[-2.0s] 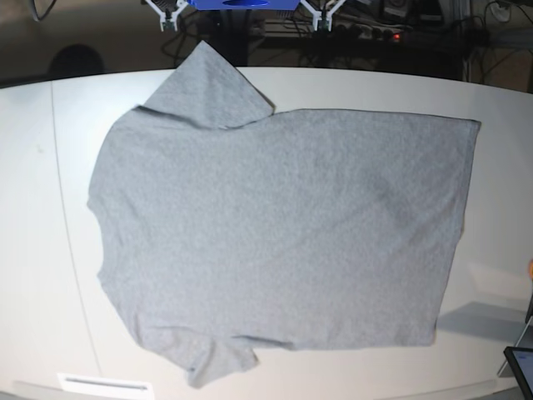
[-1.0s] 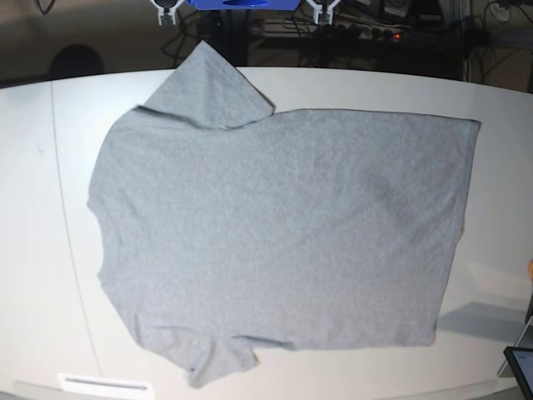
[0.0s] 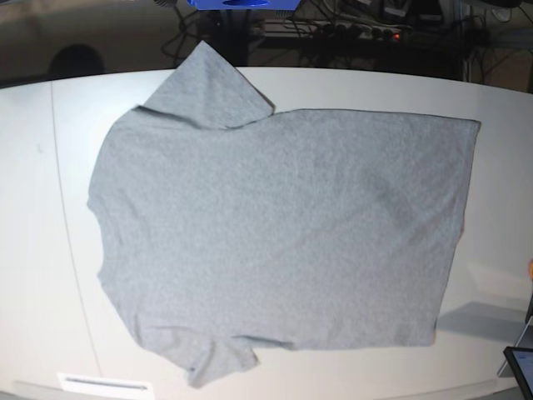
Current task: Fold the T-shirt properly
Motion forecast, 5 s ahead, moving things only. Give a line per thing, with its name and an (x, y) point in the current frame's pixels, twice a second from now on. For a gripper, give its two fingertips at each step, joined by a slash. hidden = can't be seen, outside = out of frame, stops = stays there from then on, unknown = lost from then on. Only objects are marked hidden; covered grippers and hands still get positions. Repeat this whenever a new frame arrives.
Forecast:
robot's left gripper: (400, 3)/(400, 3) (407, 16)/(406, 16) (413, 15)/(412, 15) (459, 61)/(459, 61) (477, 71)/(477, 71) (498, 71)/(498, 71) (498, 73)/(498, 73) (499, 74)/(498, 74) (499, 74)/(499, 74) (500, 78)/(497, 78) (504, 110)/(496, 114)
robot's right gripper: outside outside (87, 30)/(87, 30) (82, 80)/(82, 80) (165, 79)/(143, 77) (200, 79)/(176, 76) (165, 91)/(149, 85) (168, 88)/(152, 80) (204, 83)/(187, 76) (196, 81)/(196, 81) (195, 80)/(195, 80)

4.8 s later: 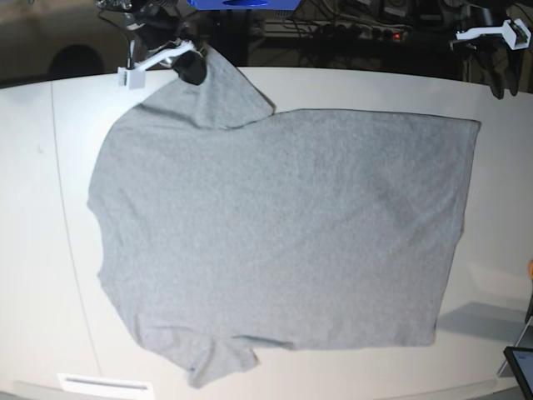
robot's left gripper: (510, 90)/(497, 93) (496, 107)/(489, 111) (480, 96)/(472, 100) (484, 100)/(471, 107) (496, 106)/(484, 116) (486, 116)/(475, 125) (471, 126)/(460, 133) (466, 132)/(455, 139) (458, 132)/(458, 132) (458, 130)/(457, 130) (460, 136)/(460, 136)
robot's right gripper: (196, 81)/(196, 81) (193, 80)/(193, 80) (193, 80)/(193, 80) (193, 80)/(193, 80) (193, 80)/(193, 80) (193, 80)/(193, 80) (193, 80)/(193, 80) (193, 80)/(193, 80) (193, 80)/(193, 80) (203, 94)/(202, 94) (205, 111)/(204, 111)

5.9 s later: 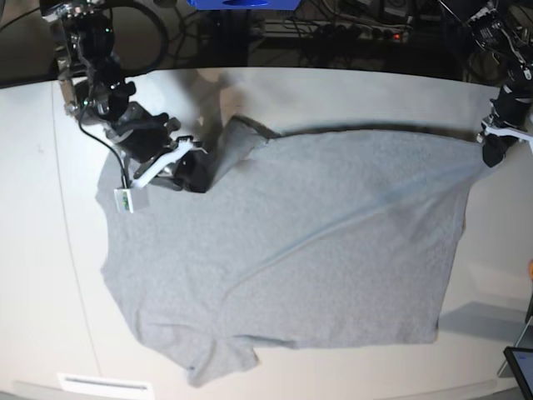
grey T-shirt: (276, 242) (274, 249) (272, 256) (270, 262) stops
robot's left gripper: (485, 161)/(484, 162) (466, 181)/(465, 182) (468, 196)/(467, 197) (464, 208)/(463, 209) (459, 204)/(458, 205) (452, 214)/(451, 214) (457, 210)/(457, 210) (459, 214)/(458, 214) (471, 214)/(459, 224) (487, 194)/(469, 200) (451, 180)/(450, 180)
robot's right gripper: (203, 188)/(202, 187) (161, 223)/(161, 223) (159, 235)/(159, 235) (153, 242)/(152, 242) (150, 237)/(150, 236) (149, 243)/(149, 243) (142, 241)/(141, 241) (142, 244)/(141, 244) (148, 252)/(127, 246) (159, 227)/(136, 223) (162, 205)/(162, 205)

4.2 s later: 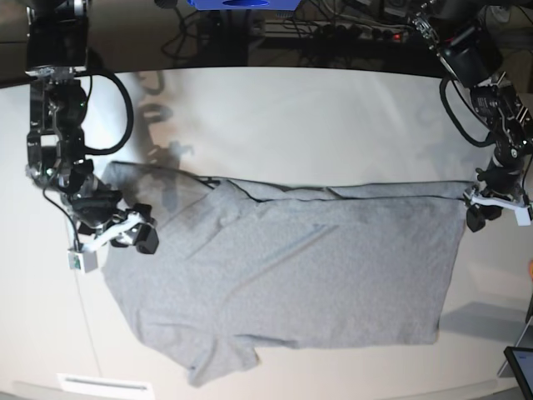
grey T-shirt: (269, 262) (269, 262) (269, 262) (269, 262) (269, 262) (268, 262) (269, 260) (268, 258) (267, 256) (264, 251) (263, 251)
robot's left gripper: (482, 216)/(467, 226) (480, 193)/(480, 193) (451, 176)/(451, 176) (461, 201)/(460, 201) (463, 208)/(462, 208) (444, 199)/(444, 199) (462, 181)/(462, 181) (464, 172)/(464, 172) (470, 184)/(470, 184) (508, 186)/(498, 188) (493, 195)/(484, 199)
robot's right gripper: (151, 251)/(128, 245) (153, 217)/(150, 216) (169, 197)/(168, 197) (163, 198)/(163, 198) (148, 201)/(147, 201) (145, 200)/(145, 200) (144, 196)/(144, 196) (142, 186)/(142, 186) (141, 183)/(141, 183) (156, 190)/(134, 194) (163, 182)/(141, 186)

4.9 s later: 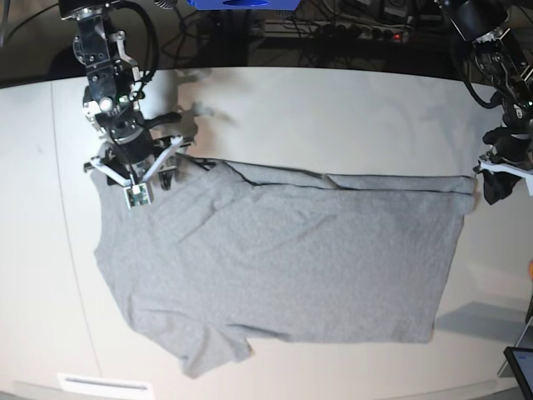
robot's left gripper: (495, 194)/(485, 198) (490, 190)/(477, 198) (489, 195)/(474, 205) (474, 203)/(458, 212) (469, 207)/(461, 211) (465, 210)/(464, 211) (456, 230)/(456, 230) (451, 239)/(451, 239) (461, 247)/(460, 247) (470, 231)/(460, 236) (479, 200)/(466, 209)
robot's right gripper: (163, 188)/(141, 192) (163, 180)/(141, 184) (163, 179)/(141, 183) (163, 179)/(141, 184) (163, 179)/(141, 183) (163, 179)/(141, 183) (163, 179)/(141, 183) (163, 177)/(141, 181) (163, 176)/(141, 180) (164, 173)/(142, 177) (182, 167)/(160, 173)

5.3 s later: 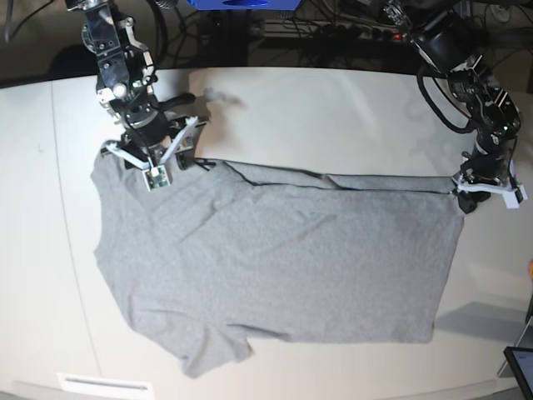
robot's left gripper: (473, 199)/(460, 209) (470, 199)/(458, 208) (465, 203)/(455, 211) (463, 222)/(462, 223) (457, 226)/(456, 226) (461, 225)/(461, 225) (470, 216)/(461, 227) (493, 212)/(482, 221) (502, 178)/(491, 188) stops
robot's right gripper: (180, 168)/(158, 173) (180, 168)/(158, 173) (180, 168)/(158, 173) (180, 168)/(158, 173) (180, 168)/(158, 173) (181, 167)/(159, 173) (214, 157)/(192, 166) (239, 149)/(217, 159) (227, 174)/(205, 178) (224, 177)/(205, 174) (221, 170)/(203, 167)

